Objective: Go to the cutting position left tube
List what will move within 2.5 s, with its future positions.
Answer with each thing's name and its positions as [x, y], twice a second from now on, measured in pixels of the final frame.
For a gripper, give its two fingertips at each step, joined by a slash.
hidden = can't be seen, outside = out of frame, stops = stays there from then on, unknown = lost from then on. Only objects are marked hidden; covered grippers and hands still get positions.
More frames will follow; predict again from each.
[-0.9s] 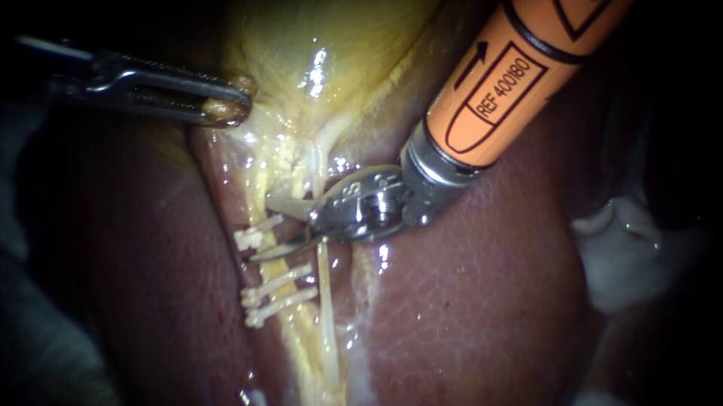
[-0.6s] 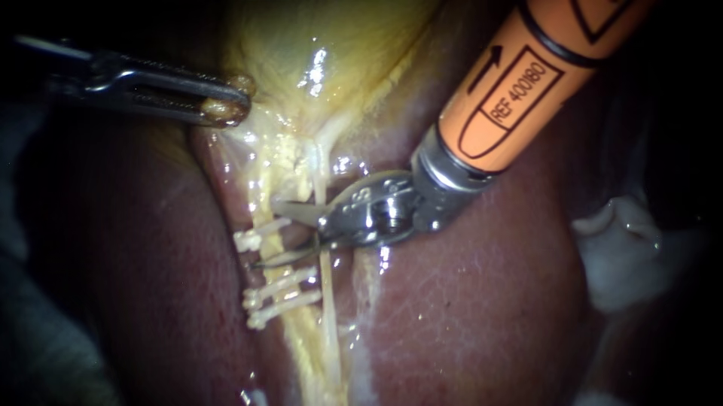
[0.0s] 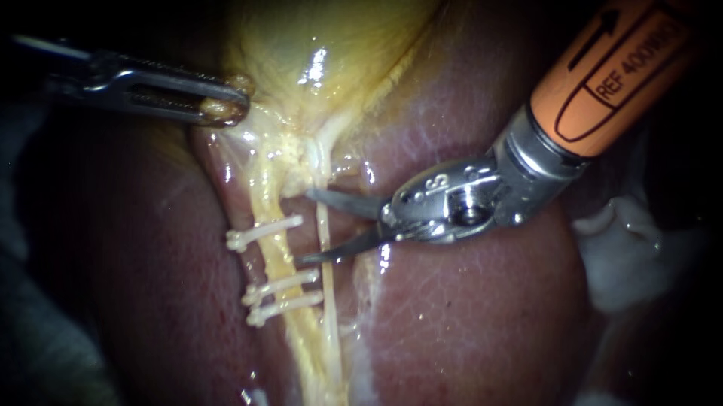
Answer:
right gripper: [306, 192]/[302, 261] [302, 214]/[304, 273] [298, 237]/[306, 286] [286, 247]/[298, 294] [234, 256]/[248, 302] [199, 258]/[213, 304]

